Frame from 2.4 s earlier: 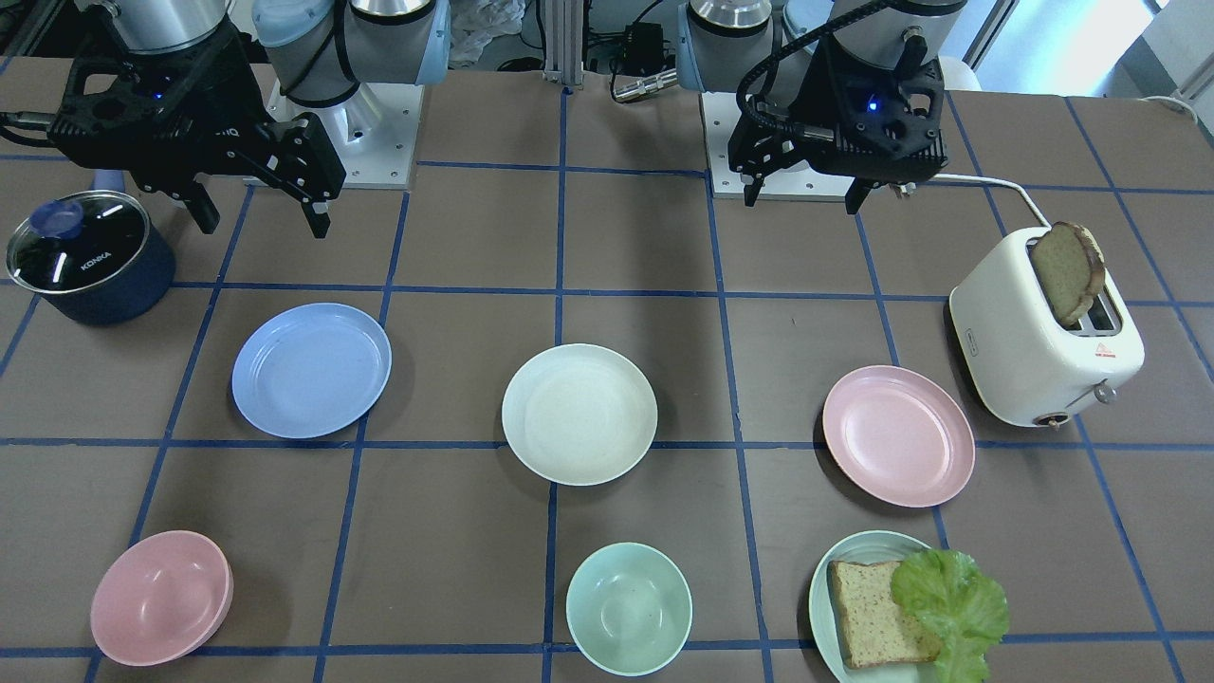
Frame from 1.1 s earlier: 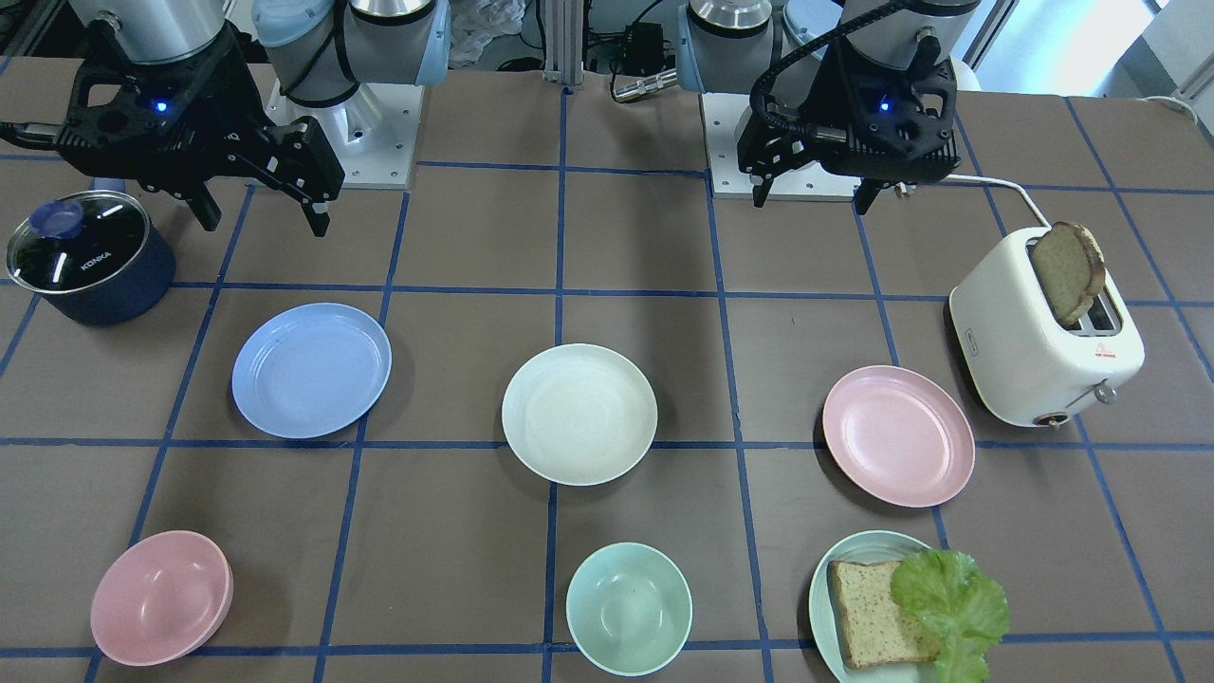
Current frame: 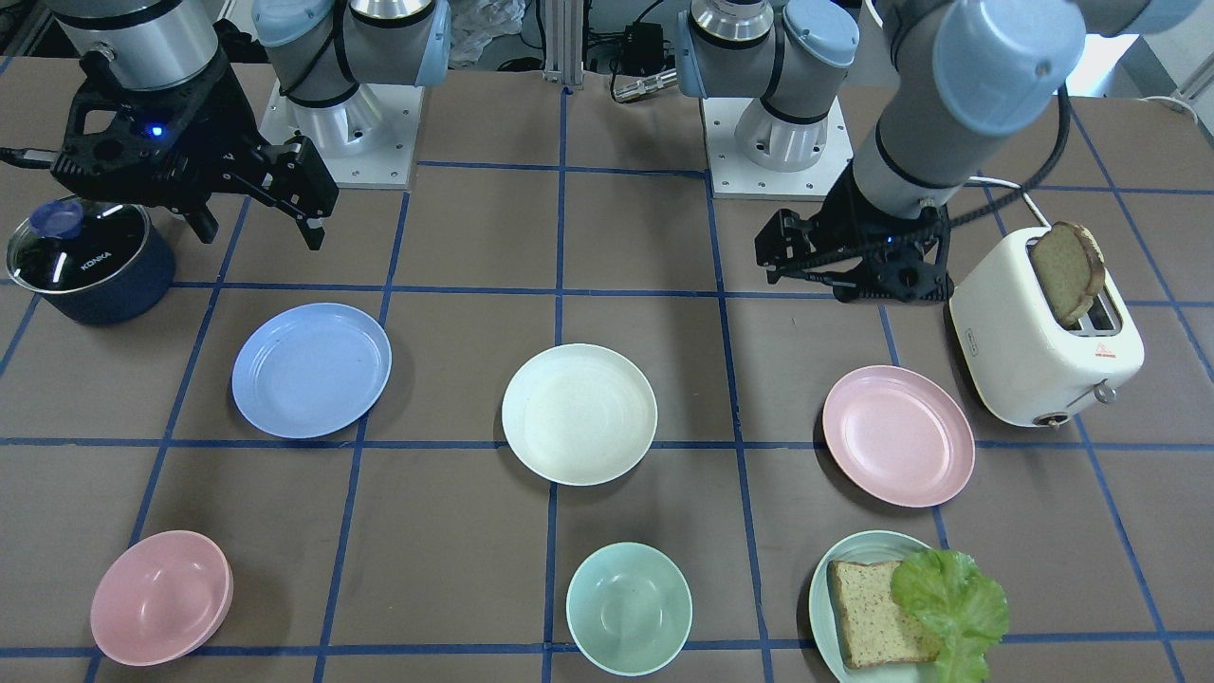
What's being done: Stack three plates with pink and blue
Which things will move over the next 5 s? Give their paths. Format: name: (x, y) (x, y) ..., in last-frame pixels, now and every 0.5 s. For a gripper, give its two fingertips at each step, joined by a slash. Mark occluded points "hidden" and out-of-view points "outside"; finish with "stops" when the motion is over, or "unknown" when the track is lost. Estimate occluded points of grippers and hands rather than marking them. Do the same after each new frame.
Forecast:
blue plate: (311, 370) (311, 370) (311, 370) (311, 370) (311, 370) (314, 370) (309, 373) (291, 381) (276, 387) (295, 395) (350, 401)
pink plate: (897, 434) (897, 434) (897, 434) (892, 434) (868, 431) (791, 434) (703, 430) (617, 416) (585, 413) stops
robot's left gripper: (854, 280)/(773, 278) (863, 377)/(793, 376) (851, 415)/(792, 412) (826, 416)/(802, 414) (806, 414)/(802, 414) (738, 419)/(734, 419) (615, 409)/(611, 408) (534, 391)/(531, 391) (517, 391)/(512, 390) (551, 397)/(494, 391) (647, 359)/(565, 355)
robot's right gripper: (315, 243)/(218, 237) (304, 282)/(213, 274) (253, 347)/(178, 337) (269, 372)/(212, 368) (269, 364)/(229, 362) (259, 365)/(243, 364) (245, 367)/(242, 367) (220, 369)/(217, 369) (197, 373)/(194, 372) (200, 378)/(197, 378) (275, 378)/(271, 377)

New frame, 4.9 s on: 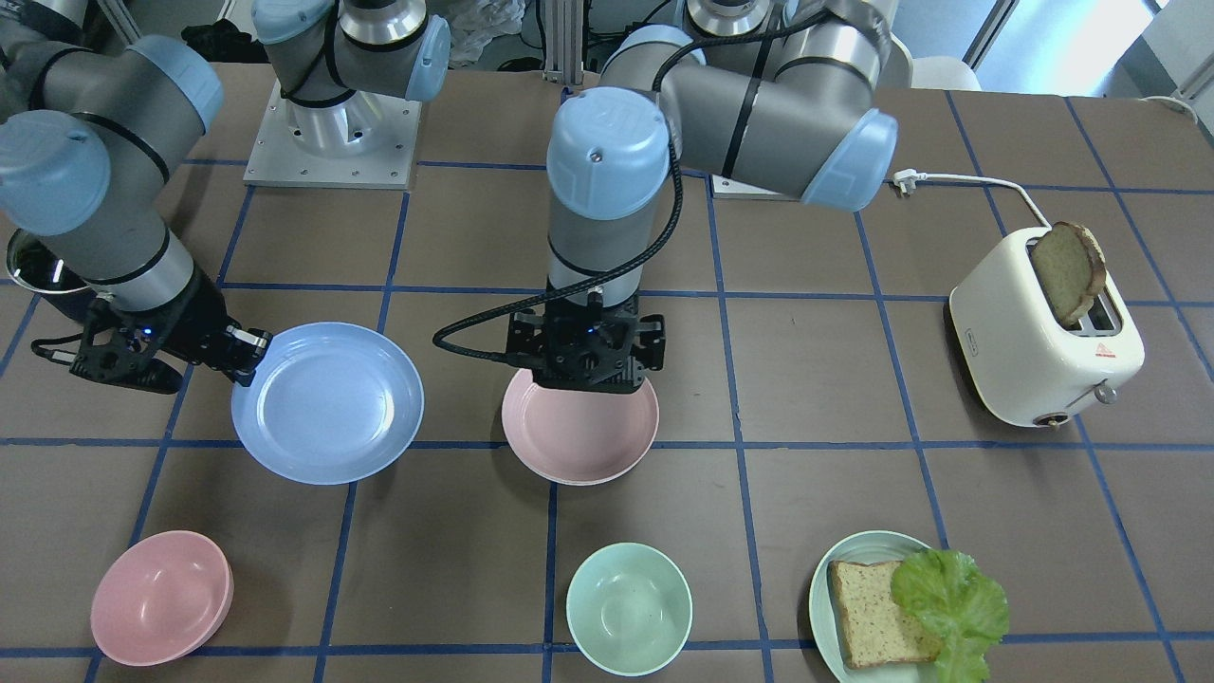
blue plate: (326, 402) (439, 397) (502, 398) (532, 403) (562, 407) (578, 412) stops
robot's left gripper: (623, 379)/(542, 374) (725, 261)/(638, 257) (776, 217)/(686, 215) (791, 217)/(701, 216) (798, 217)/(709, 217) stops
robot's right gripper: (253, 379)/(249, 378) (364, 369)/(361, 368) (465, 360)/(462, 359) (496, 375)/(493, 374) (509, 378)/(506, 377) (504, 383)/(498, 381) (449, 407)/(400, 400) (374, 362)/(289, 350) (336, 303)/(234, 296) (307, 288)/(201, 285) (299, 283)/(193, 280)

